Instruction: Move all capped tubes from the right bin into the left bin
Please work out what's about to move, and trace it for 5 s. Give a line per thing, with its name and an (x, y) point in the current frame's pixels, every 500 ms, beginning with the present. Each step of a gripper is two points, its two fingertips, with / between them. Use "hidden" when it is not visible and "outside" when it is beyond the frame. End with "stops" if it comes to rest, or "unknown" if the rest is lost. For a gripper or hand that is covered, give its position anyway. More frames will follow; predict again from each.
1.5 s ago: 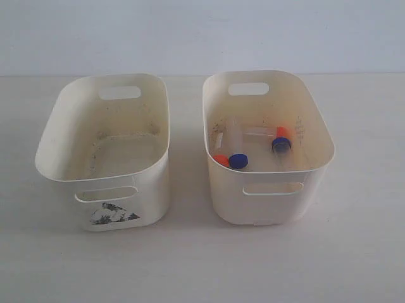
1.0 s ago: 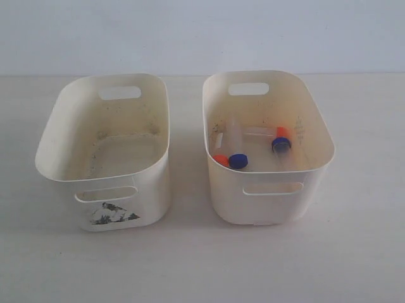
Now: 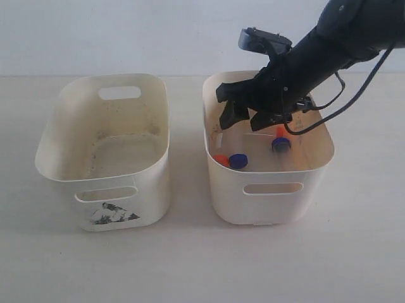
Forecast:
clear tube with blue cap: (235, 143) (235, 143) (235, 143) (239, 136) (244, 125) (196, 69) (124, 122) (114, 158) (93, 160) stops
plain cream plastic bin: (267, 148) (267, 148) (267, 148) (267, 148) (267, 148) (267, 148) (267, 148) (267, 148) (267, 148) (265, 147) (258, 146)
robot's right gripper: (221, 122)/(250, 124) (215, 119)/(245, 118) (222, 133)/(252, 132) (226, 142)/(248, 141) (228, 124)/(245, 123) (176, 52)/(198, 54) (91, 97)/(127, 93) (207, 77)/(230, 65) (226, 130)/(249, 128) (210, 137)/(234, 140) (201, 143)/(235, 148)

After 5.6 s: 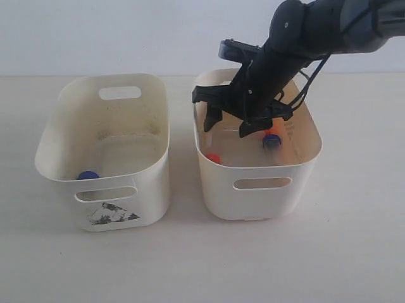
labelled tube with orange cap: (210, 145) (210, 145) (210, 145) (210, 145) (208, 145) (205, 147) (206, 148) (235, 119) (180, 62) (137, 136) (135, 156)
clear tube with orange cap: (252, 131) (252, 131) (254, 132) (254, 131) (252, 131) hidden (246, 126) (264, 142) stops
clear tube with blue cap: (275, 154) (275, 154) (275, 154) (275, 154) (273, 154) (269, 152) (266, 150) (278, 172) stops
plain cream plastic bin: (256, 145) (256, 145) (256, 145) (256, 145) (253, 144) (246, 144) (241, 143) (254, 150) stops
robot's right gripper: (205, 127)/(239, 132) (212, 128)/(245, 136) (210, 134)/(242, 143) (208, 125)/(239, 135) (200, 134)/(231, 143) (201, 143)/(231, 152) (205, 147)/(220, 152) (224, 110)/(240, 113) (163, 39)/(183, 46) (100, 82)/(140, 88) (189, 82)/(213, 73)

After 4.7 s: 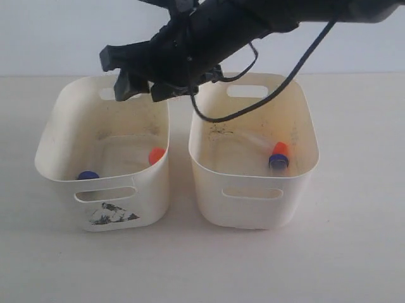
clear tube with orange cap: (264, 142) (264, 142) (264, 142) (264, 142) (264, 142) (263, 141) (261, 126) (230, 110) (155, 95) (121, 140) (115, 172)
clear tube with blue cap: (278, 172) (278, 172) (278, 172) (278, 172) (278, 172) (278, 172) (276, 177) (274, 181) stops
robot's right gripper: (110, 92)/(148, 95) (227, 100)/(243, 83) (243, 141)/(251, 122) (243, 153)/(253, 134) (249, 157)/(258, 138) (247, 155)/(261, 130) (250, 162)/(261, 143) (247, 90)/(261, 79) (141, 53)/(163, 55) (73, 98)/(118, 93) (230, 99)/(261, 96)

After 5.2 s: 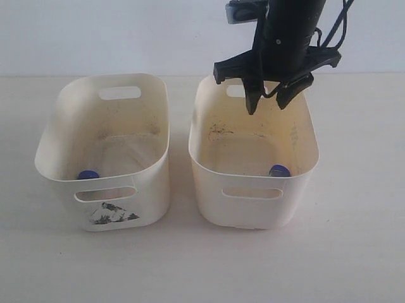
robot's right gripper: (246, 109)/(276, 104) (221, 100)/(251, 96) (222, 130)/(251, 128) (243, 155)/(272, 152) (247, 152)/(277, 150) (242, 156)/(271, 151) (251, 156)/(279, 149) (247, 160)/(273, 150) (251, 165)/(284, 151) (256, 172)/(286, 159) (255, 182)/(285, 168)

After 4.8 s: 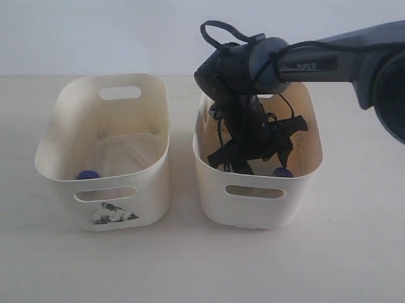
clear tube with blue cap: (276, 183) (274, 185) (271, 187) stops
robot's right gripper: (255, 180)/(285, 167) (259, 182)/(282, 170) (269, 178)/(277, 173) (259, 165)/(291, 146) (259, 179)/(290, 161) (253, 186)/(286, 171) (239, 174)/(272, 161) (252, 173)/(285, 158) (264, 170)/(289, 155) (273, 144)/(273, 144) (274, 78)/(320, 74)

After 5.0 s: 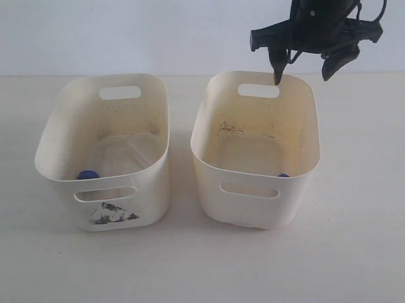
clear tube with blue cap: (270, 187) (270, 187) (278, 186) (295, 181) (293, 164) (255, 162) (225, 160) stops
plain cream plastic bin: (255, 150) (255, 150) (266, 150) (279, 145) (285, 138) (277, 143) (272, 147) stops
robot's right gripper: (274, 78)/(320, 74) (298, 108)/(324, 104) (309, 123)/(310, 123) (317, 112)/(318, 112) (324, 96)/(325, 95) (317, 93)/(317, 93) (296, 106)/(322, 101) (287, 83)/(330, 78) (221, 120)/(242, 124) (215, 141)/(247, 145) (221, 134)/(251, 141)

